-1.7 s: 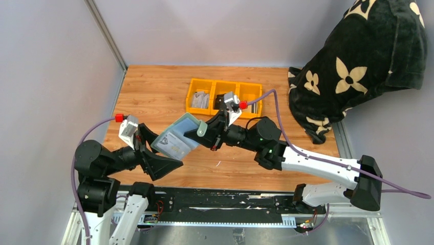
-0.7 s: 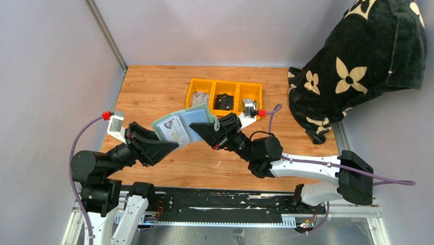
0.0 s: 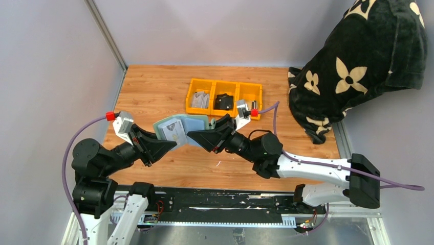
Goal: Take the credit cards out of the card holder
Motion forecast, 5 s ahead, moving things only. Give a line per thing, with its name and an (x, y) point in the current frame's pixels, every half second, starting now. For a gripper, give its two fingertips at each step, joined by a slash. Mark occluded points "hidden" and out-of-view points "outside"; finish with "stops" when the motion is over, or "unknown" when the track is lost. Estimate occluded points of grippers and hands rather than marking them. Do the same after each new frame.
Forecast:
mint green card holder: (182, 131) (183, 132) (185, 134) (185, 139) (186, 141) (183, 134) (188, 140) stops
silver-white credit card: (174, 133) (175, 135) (176, 137) (175, 141) (176, 143) (174, 135) (178, 141) (179, 141) (179, 141) (180, 140) (184, 143)
robot's left gripper: (174, 138)/(176, 141) (174, 141)/(178, 150) (179, 142)/(181, 150) (176, 135)/(179, 145) (177, 139)/(179, 142) (175, 132)/(177, 133) (180, 138)/(182, 140) (181, 137)/(182, 140) (182, 138)/(182, 141) (182, 138)/(184, 146) (183, 143)/(183, 147)
robot's right gripper: (188, 133)/(188, 129) (188, 135)/(188, 135) (190, 134)/(190, 134) (191, 137)/(190, 137) (197, 138)/(197, 131) (215, 121)/(219, 109) (187, 148)/(189, 142) (189, 149)/(189, 144) (187, 146)/(187, 143) (185, 145)/(185, 145) (190, 148)/(190, 148)

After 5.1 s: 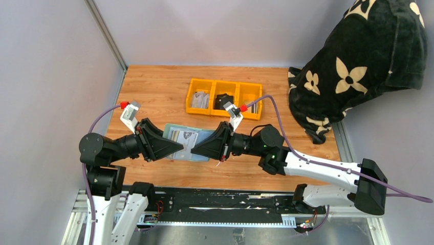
silver-white credit card: (185, 145) (186, 146) (186, 147) (185, 147) (185, 147) (184, 146) (181, 148) (183, 148) (187, 150) (200, 138) (221, 117)
robot's right gripper: (191, 148)/(191, 148) (192, 147)/(191, 146) (193, 146)/(193, 146) (195, 147)/(195, 147) (196, 150)/(193, 145) (190, 148)/(190, 148) (187, 148)/(187, 148) (190, 148)/(190, 148) (194, 150)/(192, 147) (193, 148)/(193, 148) (228, 113)/(228, 113)

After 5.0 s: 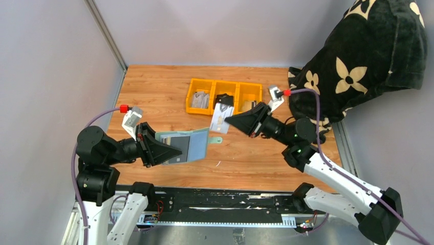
silver-white credit card: (222, 118) (208, 100) (200, 91) (200, 100) (200, 100) (200, 100) (199, 102) (199, 111) (199, 120) (199, 130) (199, 133)
yellow three-compartment bin: (224, 99) (224, 99) (224, 99) (224, 99) (224, 99) (224, 99) (224, 101) (224, 110) (225, 119) (226, 128) (226, 131)
robot's right gripper: (225, 118)/(225, 118) (211, 86)/(211, 86) (200, 88)/(200, 88) (197, 92)/(198, 93) (199, 83)/(206, 83) (207, 94)/(220, 92) (208, 104)/(215, 102) (213, 113)/(217, 113) (210, 135)/(216, 135) (204, 132)/(220, 132) (217, 109)/(224, 104)

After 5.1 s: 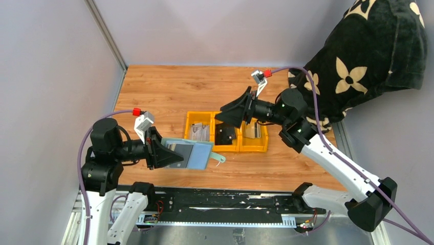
mint green card holder: (186, 154) (186, 154) (186, 152) (189, 152) (193, 153) (195, 153) (197, 154) (195, 156) (194, 157) stops
robot's left gripper: (183, 154)/(184, 157) (184, 154)/(184, 156) (183, 151)/(184, 155) (183, 151)/(184, 159) (182, 151)/(184, 158) (175, 140)/(181, 150) (173, 138)/(180, 147) (179, 147)/(183, 164) (180, 145)/(184, 161) (184, 153)/(183, 163) (182, 158)/(182, 160)
robot's right gripper: (215, 116)/(220, 109) (201, 157)/(200, 147) (192, 151)/(192, 151) (194, 150)/(194, 150) (196, 150)/(196, 150) (198, 150)/(198, 150) (199, 155)/(199, 155) (200, 157)/(200, 157) (201, 161)/(200, 161) (199, 161)/(199, 161) (200, 163)/(197, 155)

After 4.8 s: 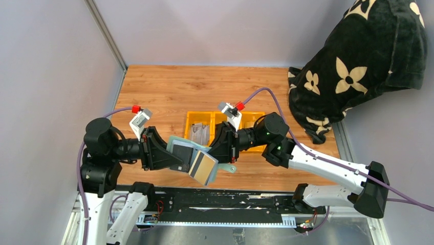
mint green card holder: (193, 159) (192, 155) (191, 154) (190, 157) (190, 157) (191, 155) (190, 151) (187, 145) (185, 141) stops
robot's left gripper: (183, 158)/(183, 161) (181, 156)/(181, 158) (180, 154)/(181, 157) (181, 157)/(181, 159) (182, 152)/(183, 164) (183, 162)/(183, 164) (181, 142)/(182, 143) (182, 141)/(182, 142) (183, 143)/(183, 144) stops
robot's right gripper: (199, 161)/(199, 161) (211, 147)/(210, 132) (205, 155)/(202, 137) (194, 157)/(194, 155) (193, 162)/(193, 162) (197, 159)/(195, 152) (212, 126)/(214, 116) (193, 145)/(193, 141) (186, 147)/(185, 144) (183, 146)/(182, 144) (183, 145)/(183, 143)

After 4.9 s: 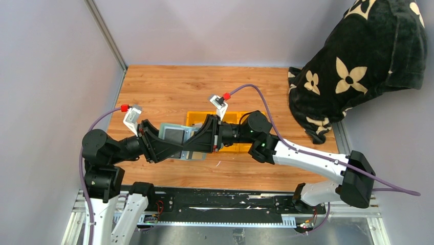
mint green card holder: (183, 142) (178, 143) (172, 144) (177, 149) (183, 154) (186, 159) (187, 157) (185, 149) (184, 145) stops
robot's left gripper: (183, 143)/(184, 147) (182, 143)/(183, 144) (181, 150)/(181, 152) (179, 150)/(180, 152) (181, 156)/(181, 158) (181, 156)/(181, 166) (181, 162)/(181, 167) (181, 149)/(181, 151) (181, 142)/(181, 144) (181, 143)/(181, 144) (179, 139)/(180, 141)
robot's right gripper: (183, 145)/(183, 144) (185, 143)/(185, 141) (185, 140)/(186, 138) (202, 145)/(204, 137) (192, 147)/(193, 130) (185, 148)/(185, 148) (188, 153)/(188, 153) (200, 139)/(201, 129) (190, 151)/(190, 145) (186, 153)/(187, 148) (182, 147)/(182, 147)

